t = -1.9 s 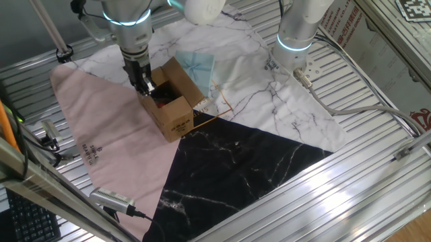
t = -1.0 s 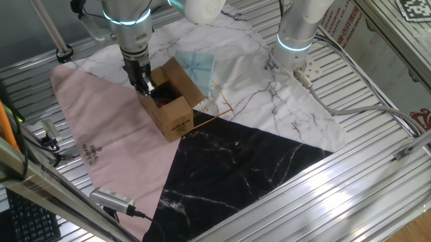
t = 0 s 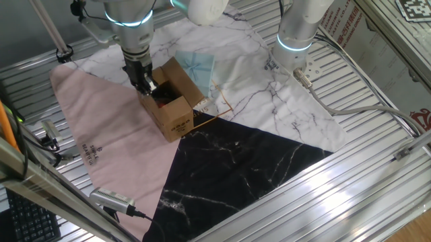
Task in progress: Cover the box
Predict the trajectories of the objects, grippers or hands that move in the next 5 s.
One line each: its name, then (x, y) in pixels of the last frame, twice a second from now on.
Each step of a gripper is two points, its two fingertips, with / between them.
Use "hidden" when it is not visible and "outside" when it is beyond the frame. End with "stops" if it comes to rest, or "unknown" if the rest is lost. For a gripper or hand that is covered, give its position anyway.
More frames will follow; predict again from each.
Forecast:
gripper: (143, 96)/(143, 96) (143, 96)/(143, 96) (143, 97)/(143, 97) (145, 95)/(145, 95) (149, 92)/(149, 92) (151, 95)/(151, 95) (153, 96)/(153, 96) (155, 98)/(155, 98) stops

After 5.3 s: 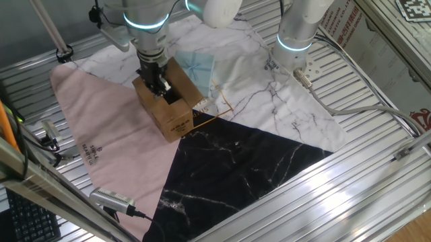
gripper: (156, 98)/(156, 98) (160, 94)/(160, 94) (164, 91)/(164, 91) (177, 81)/(177, 81) (185, 73)/(185, 73) (188, 73)/(188, 73) (188, 74)/(188, 74) (188, 75)/(188, 75) (190, 74)/(190, 74) (190, 75)/(190, 75) (187, 78)/(187, 78)

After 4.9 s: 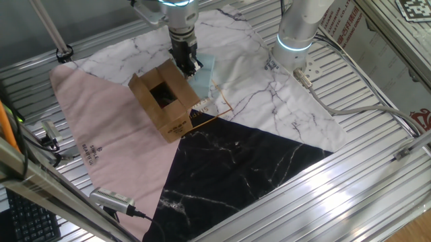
gripper: (188, 78)/(188, 78) (187, 77)/(187, 77) (187, 76)/(187, 76) (184, 77)/(184, 77) (182, 76)/(182, 76) (178, 78)/(178, 78) (179, 74)/(179, 74) (183, 70)/(183, 70) (185, 70)/(185, 70) (183, 76)/(183, 76) (181, 79)/(181, 79)

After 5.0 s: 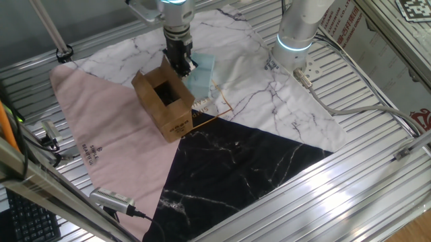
gripper: (181, 79)/(181, 79) (179, 79)/(179, 79) (175, 80)/(175, 80) (173, 81)/(173, 81) (170, 82)/(170, 82) (167, 84)/(167, 84) (163, 86)/(163, 86) (163, 89)/(163, 89) (163, 90)/(163, 90) (163, 93)/(163, 93) (164, 95)/(164, 95)

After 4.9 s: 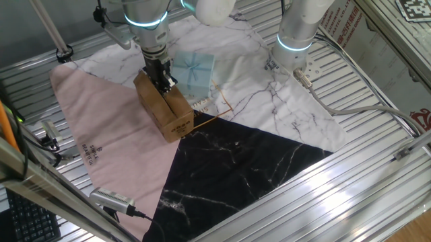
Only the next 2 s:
gripper: (163, 94)/(163, 94) (163, 95)/(163, 95) (165, 94)/(165, 94) (171, 90)/(171, 90) (178, 82)/(178, 82)

